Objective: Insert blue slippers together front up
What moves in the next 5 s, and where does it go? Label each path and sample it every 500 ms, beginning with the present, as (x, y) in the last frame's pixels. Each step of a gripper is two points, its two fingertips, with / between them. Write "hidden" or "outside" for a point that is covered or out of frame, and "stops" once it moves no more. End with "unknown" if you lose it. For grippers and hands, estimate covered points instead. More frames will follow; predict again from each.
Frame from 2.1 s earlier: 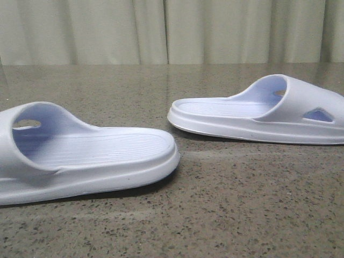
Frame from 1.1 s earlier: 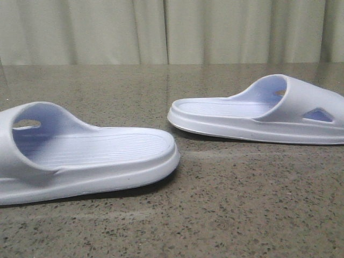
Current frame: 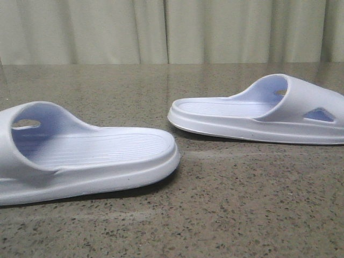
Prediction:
pale blue slipper: (78, 155) (78, 155) (78, 155) (78, 155) (78, 155) (78, 155) (78, 155) (81, 154) (83, 141) (82, 107) (80, 73)

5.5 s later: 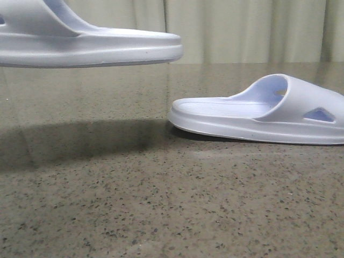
pale blue slipper: (78, 39) (80, 41) (80, 42) (80, 42) (80, 43) (80, 43) (81, 44) (87, 48) (117, 19) (130, 19) (137, 15)
pale blue slipper: (263, 113) (263, 113) (263, 113) (263, 113) (268, 81) (273, 49) hidden hidden hidden hidden hidden

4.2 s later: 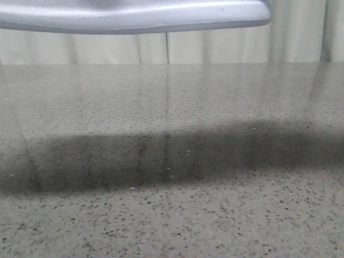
pale blue slipper: (128, 12) (132, 24) (141, 10) (141, 17) (141, 25) (135, 26) (145, 25) (138, 27) (124, 91) (124, 113) (125, 124)
pale blue slipper: hidden hidden hidden hidden (202, 2) (218, 3) (213, 0) (204, 2) (217, 64) (218, 84) (215, 91)
left gripper: outside outside outside outside outside outside outside outside (39, 68)/(17, 90) (42, 84)/(19, 104) (35, 75)/(13, 103)

